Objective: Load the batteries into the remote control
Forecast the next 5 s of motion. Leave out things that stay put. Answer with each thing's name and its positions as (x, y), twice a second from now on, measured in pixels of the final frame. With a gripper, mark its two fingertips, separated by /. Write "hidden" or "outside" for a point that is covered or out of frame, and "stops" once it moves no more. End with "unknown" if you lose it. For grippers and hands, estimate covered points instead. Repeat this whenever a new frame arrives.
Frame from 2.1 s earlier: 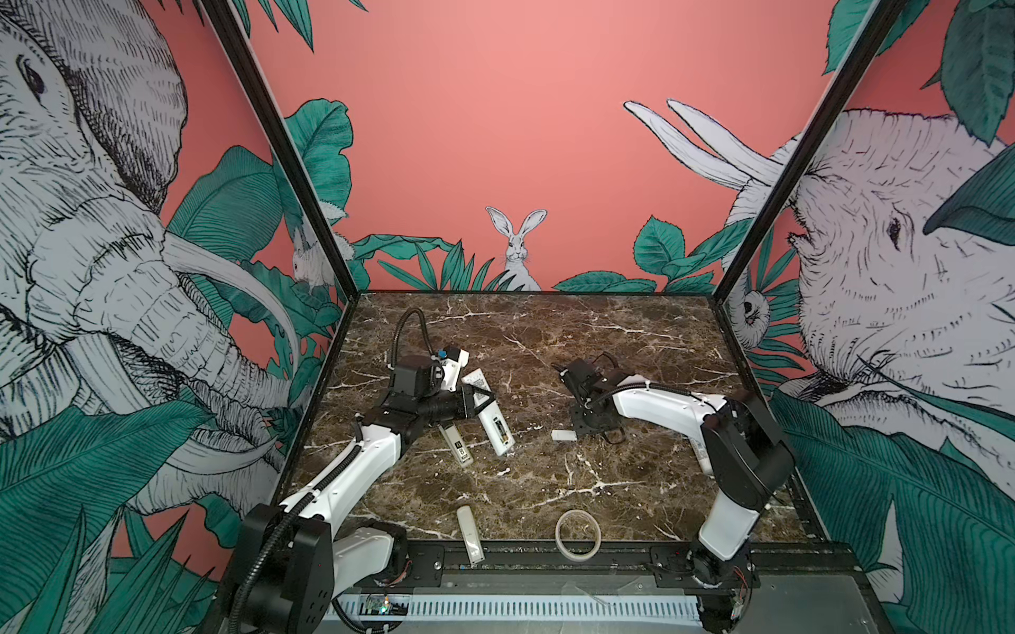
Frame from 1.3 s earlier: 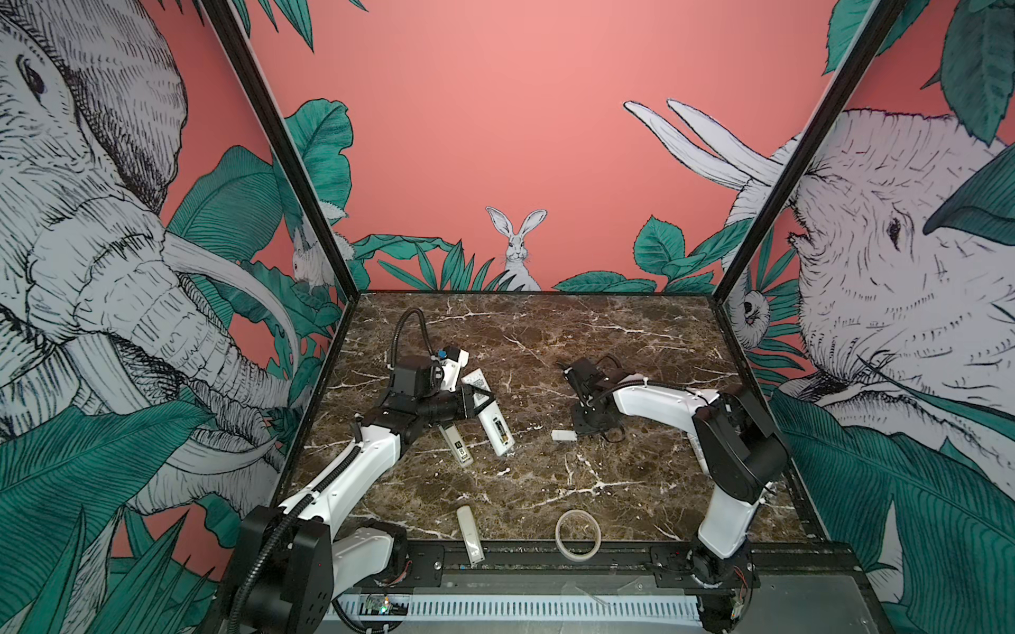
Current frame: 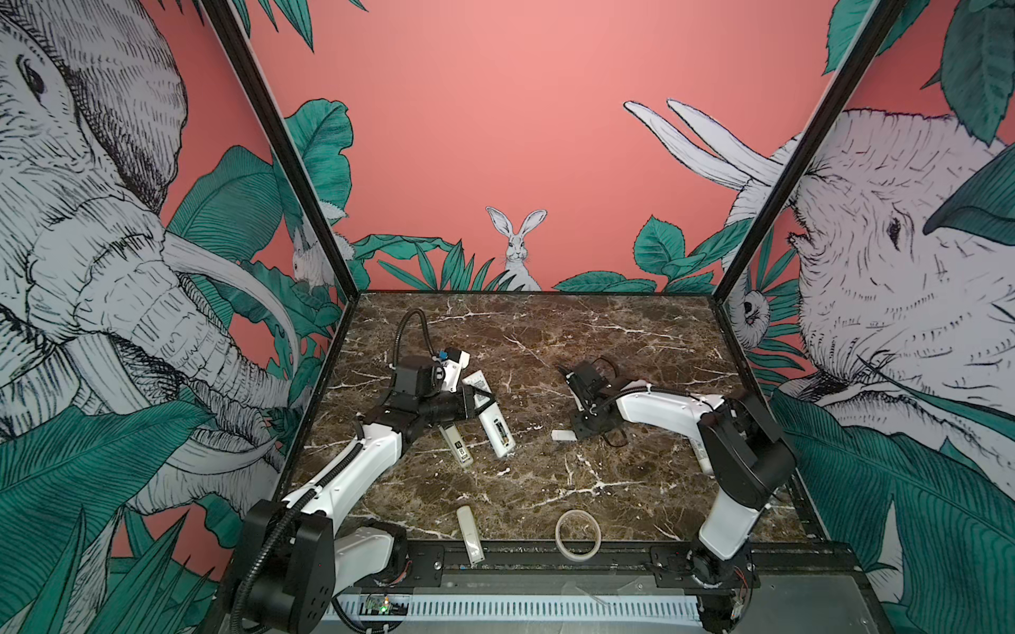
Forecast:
white remote control: (490, 414) (490, 414) (493, 417) (504, 409) (504, 404) stops
robot's left gripper: (491, 399)/(495, 399) (491, 399)/(495, 399) (495, 404)/(499, 402) (506, 396)/(508, 393) (508, 388)/(510, 385) stops
robot's right gripper: (579, 429)/(591, 426) (582, 425)/(585, 425) (544, 403)/(546, 402) (505, 401)/(507, 399) (507, 408)/(509, 406) (511, 412)/(515, 408) (513, 410)/(521, 401) (513, 412)/(521, 404) (508, 412)/(515, 405) stops

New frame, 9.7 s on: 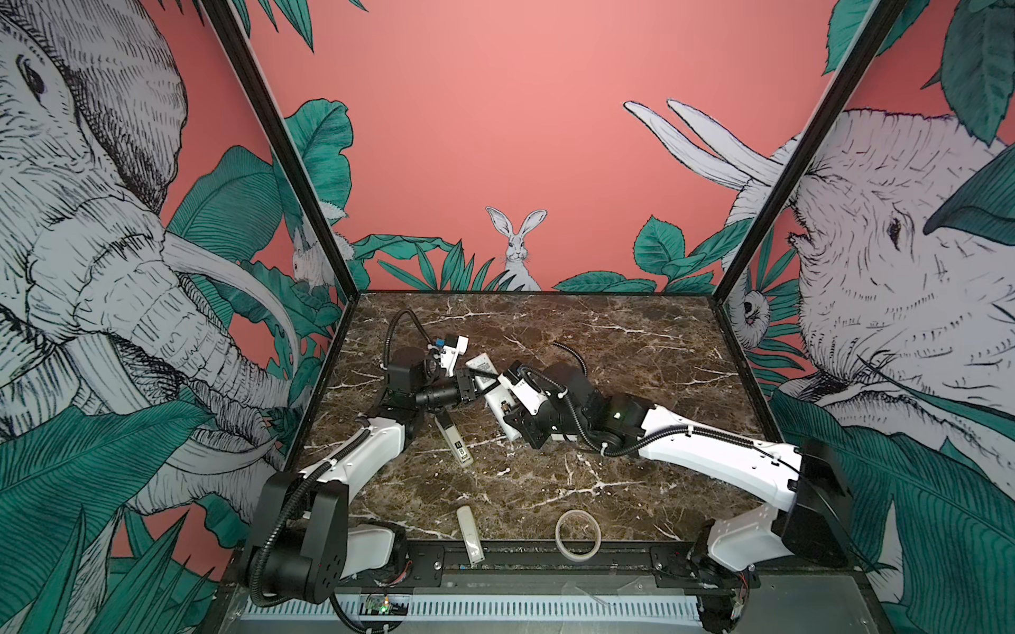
robot's left gripper: (500, 382)/(502, 380) (500, 382)/(502, 380) (500, 382)/(502, 380) (499, 381)/(502, 379) (498, 378)/(500, 376) (496, 375)/(498, 372) (494, 371)/(496, 369) (496, 371)/(498, 369) (497, 365)/(499, 364) (491, 381)/(495, 380) (486, 400)/(491, 399)
robot's right gripper: (503, 421)/(511, 413) (501, 413)/(509, 405) (503, 408)/(509, 402) (502, 407)/(504, 405) (501, 407)/(503, 405) (499, 404)/(501, 402) (501, 402)/(502, 401) (505, 401)/(506, 400) (530, 420)/(542, 410) (562, 432)/(584, 420) (573, 439)/(592, 433)

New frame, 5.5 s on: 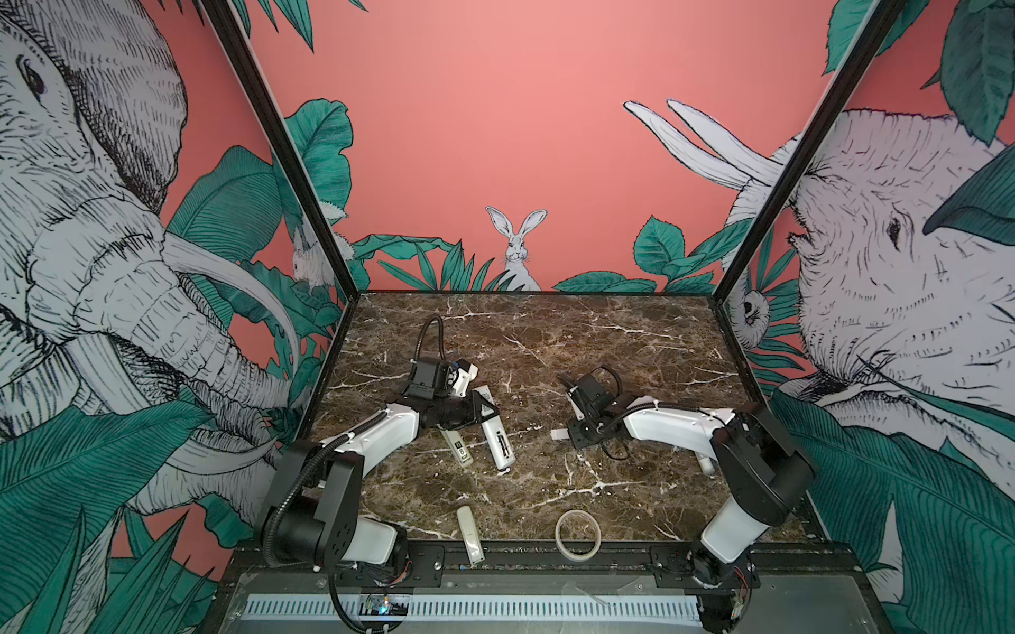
small white battery cover: (563, 434) (562, 430) (563, 426) (563, 420) (562, 415) (559, 413) (547, 411) (542, 411) (534, 412) hidden hidden
robot's left gripper: (494, 414)/(499, 412) (498, 418)/(503, 416) (493, 420)/(505, 414) (486, 421)/(504, 412) (494, 414)/(513, 406) (532, 416)/(542, 417) (538, 417)/(541, 417) (535, 414)/(536, 414) (531, 420)/(532, 421) (554, 413)/(555, 414) (560, 429)/(567, 436)
robot's right gripper: (573, 436)/(585, 433) (574, 431)/(579, 429) (575, 428)/(577, 427) (574, 420)/(576, 420) (578, 414)/(579, 413) (567, 413)/(569, 412) (559, 410)/(560, 409) (551, 418)/(569, 406) (586, 439)/(623, 431) (632, 452)/(675, 456) (654, 447)/(698, 458)

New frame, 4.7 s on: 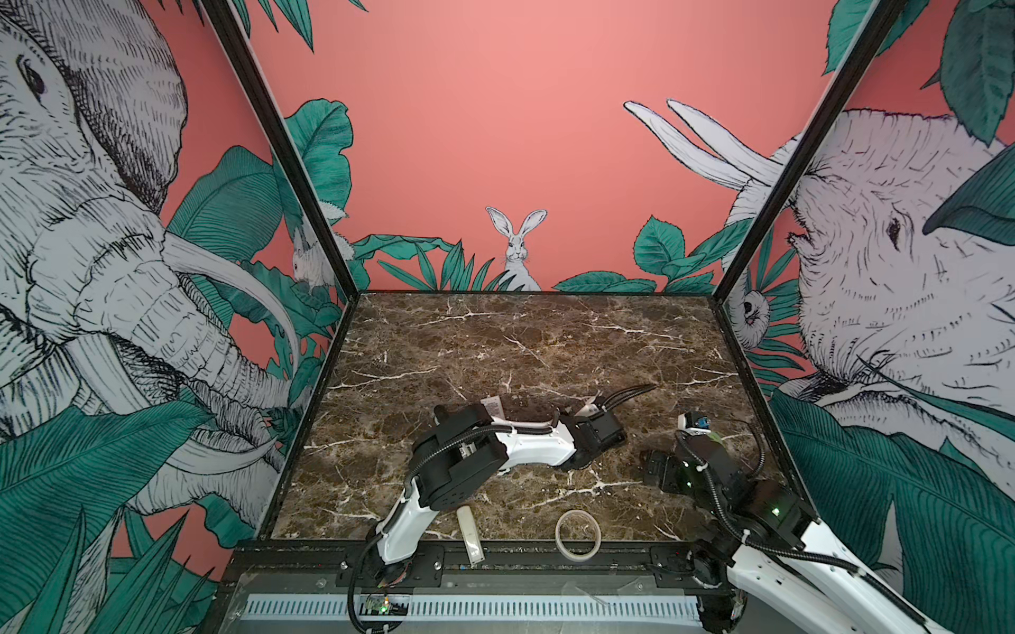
robot's left gripper: (559, 419)/(559, 420) (561, 431)/(574, 447) (544, 412)/(567, 434) (497, 392)/(531, 411) (467, 401)/(503, 417) (467, 414)/(502, 427) (468, 412)/(505, 415) (473, 406)/(506, 405) (481, 390)/(512, 390) (487, 394)/(516, 394) (491, 424)/(523, 427)
robot's right gripper: (642, 454)/(685, 461) (655, 447)/(699, 457) (642, 447)/(687, 453) (586, 439)/(626, 441) (542, 423)/(579, 423) (529, 425)/(559, 422) (546, 427)/(559, 424) (546, 428)/(554, 425) (559, 445)/(567, 442) (562, 440)/(570, 436) (556, 436)/(564, 432)

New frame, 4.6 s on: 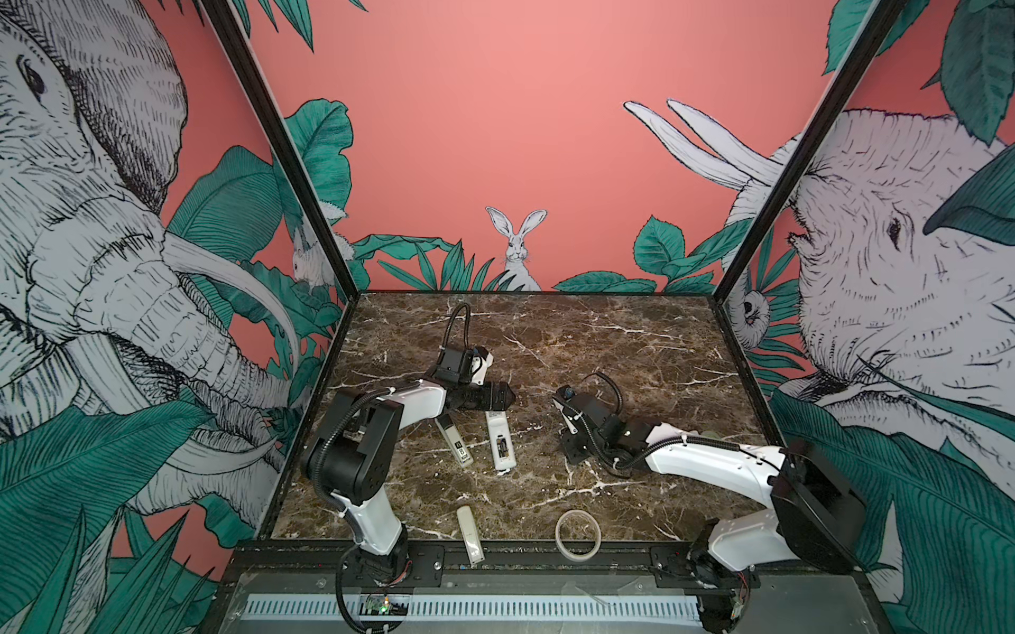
white remote control: (500, 434) (501, 434) (503, 434) hidden (523, 434) stops
small dark battery: (503, 447) (501, 448) (500, 449) hidden (536, 439) stops
robot's left gripper: (486, 399)/(515, 399) (488, 426)/(520, 428) (490, 441)/(523, 441) (532, 454)/(566, 457) (488, 418)/(524, 416) (457, 404)/(491, 403) (464, 404)/(496, 406) stops
robot's right gripper: (562, 439)/(570, 435) (552, 439)/(559, 435) (573, 433)/(581, 430) (596, 429)/(605, 426) (578, 436)/(586, 431) (535, 434)/(540, 427) (526, 436)/(529, 428) stops

